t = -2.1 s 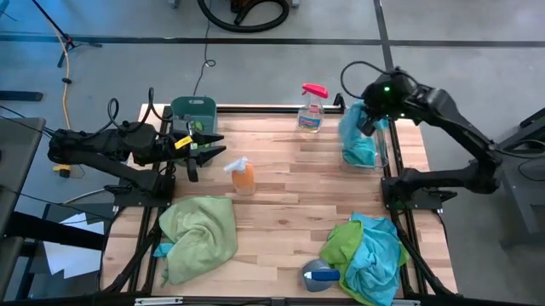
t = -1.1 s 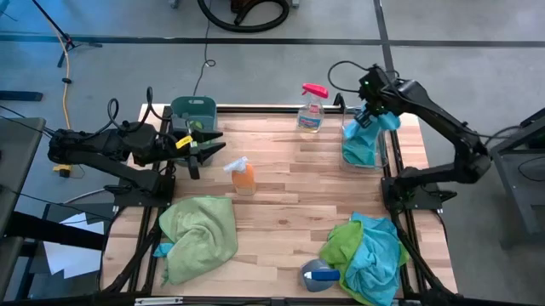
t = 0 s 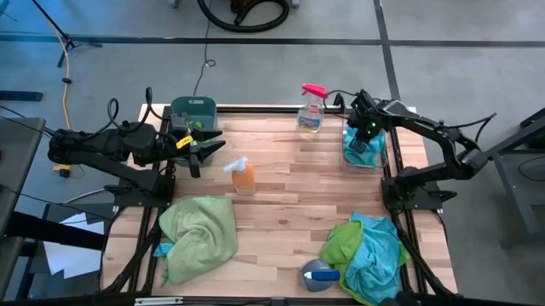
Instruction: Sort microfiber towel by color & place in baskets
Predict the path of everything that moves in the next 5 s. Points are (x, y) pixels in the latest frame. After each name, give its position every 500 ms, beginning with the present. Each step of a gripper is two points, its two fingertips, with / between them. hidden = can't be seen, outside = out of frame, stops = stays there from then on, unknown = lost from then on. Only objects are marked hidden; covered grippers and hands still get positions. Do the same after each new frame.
robot's right gripper: (359, 138)/(359, 138) (358, 144)/(360, 141) (361, 155)/(370, 145) (352, 135)/(362, 124) (337, 141)/(344, 131) (316, 143)/(316, 130) (309, 146)/(310, 131) (320, 193)/(320, 184) (352, 225)/(366, 220) (350, 233)/(365, 229) (354, 235)/(355, 235)

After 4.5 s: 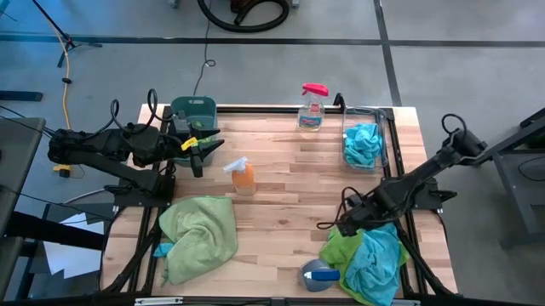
bright green microfiber towel: (347, 255) (347, 255) (349, 249) (342, 205) (340, 189) (296, 183) (279, 194) (282, 190) (286, 187) (277, 175) (246, 147)
blue microfiber towel: (374, 258) (374, 258) (377, 257) (364, 242) (356, 233) stops
robot's left gripper: (220, 131)/(224, 140) (220, 131)/(224, 140) (220, 131)/(224, 140) (220, 131)/(224, 140) (225, 132)/(228, 142) (255, 137)/(259, 154) (277, 166)/(273, 186) (298, 178)/(291, 198) (297, 182)/(296, 186) (280, 167)/(280, 167) (245, 134)/(245, 134)
robot's right gripper: (350, 233)/(365, 229) (354, 235)/(355, 235) (352, 222)/(353, 222) (351, 180)/(351, 180) (347, 176)/(347, 176) (308, 175)/(308, 175) (289, 178)/(289, 178) (283, 169)/(283, 169) (283, 169)/(283, 168) (298, 165)/(297, 156) (327, 161)/(326, 149)

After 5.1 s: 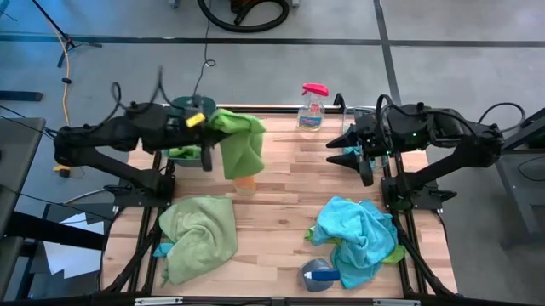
bright green microfiber towel: (239, 142) (192, 88) (198, 114) (196, 128) (194, 132) (192, 137) stops
robot's left gripper: (239, 127)/(239, 127) (180, 61)/(180, 61) (185, 83)/(185, 83) (191, 109)/(191, 109) (186, 121)/(186, 121) (191, 134)/(191, 134) (193, 135)/(194, 137) (191, 130)/(193, 141) (190, 112)/(195, 124) (190, 127)/(190, 128) (189, 137)/(189, 137)

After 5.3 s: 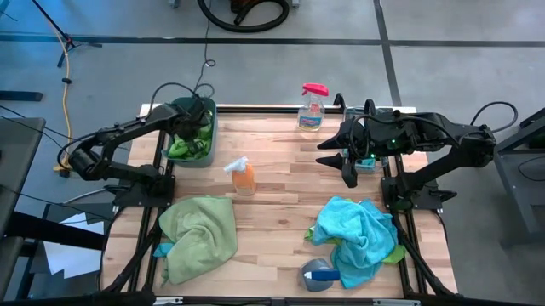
blue microfiber towel: (356, 233) (356, 233) (356, 233) (356, 233) (356, 233) (356, 233) (356, 233) (356, 233) (356, 233) (355, 228) (348, 205)
robot's left gripper: (191, 134)/(191, 134) (201, 106)/(201, 106) (195, 113)/(195, 113) (214, 131)/(214, 131) (219, 130)/(219, 130) (226, 137)/(227, 146) (225, 136)/(227, 149) (225, 132)/(227, 145) stops
robot's right gripper: (316, 160)/(318, 148) (316, 157)/(318, 145) (314, 138)/(318, 125) (312, 138)/(313, 126) (292, 150)/(292, 138) (293, 149)/(293, 137) (305, 186)/(302, 177) (344, 232)/(347, 223) (350, 235)/(354, 226) (350, 237)/(354, 229) (350, 236)/(350, 236)

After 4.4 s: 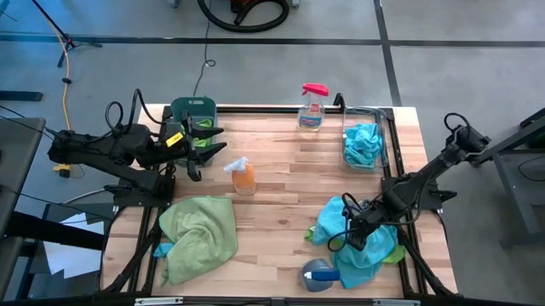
blue microfiber towel: (356, 233) (349, 210) (343, 187) (341, 165) (357, 150) (374, 135) (369, 138) (365, 141) (364, 144) stops
robot's right gripper: (349, 238)/(353, 230) (350, 237)/(350, 236) (354, 212)/(354, 212) (352, 164)/(352, 164) (377, 110)/(377, 110) (388, 109)/(388, 109) (368, 123)/(368, 123) (363, 124)/(363, 124) (365, 143)/(365, 143) (360, 153)/(360, 152) (359, 150)/(363, 144)

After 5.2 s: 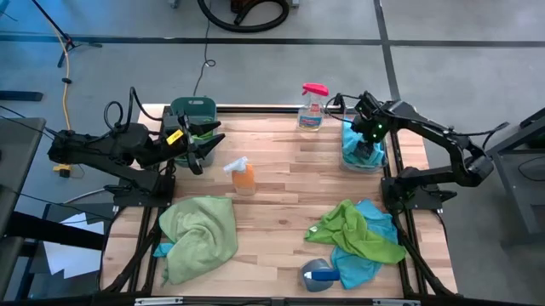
robot's left gripper: (221, 124)/(225, 135) (221, 124)/(225, 135) (221, 124)/(225, 135) (222, 126)/(226, 137) (222, 127)/(226, 138) (222, 127)/(226, 138) (222, 127)/(226, 138) (235, 166)/(234, 179) (210, 225)/(207, 237) (197, 235)/(195, 246) (192, 226)/(191, 237)
robot's right gripper: (360, 150)/(365, 140) (349, 135)/(355, 126) (320, 147)/(320, 136) (307, 152)/(305, 135) (302, 146)/(301, 129) (299, 148)/(298, 131) (299, 148)/(298, 131) (299, 150)/(298, 132) (299, 151)/(298, 133) (299, 156)/(299, 138) (301, 159)/(301, 142)

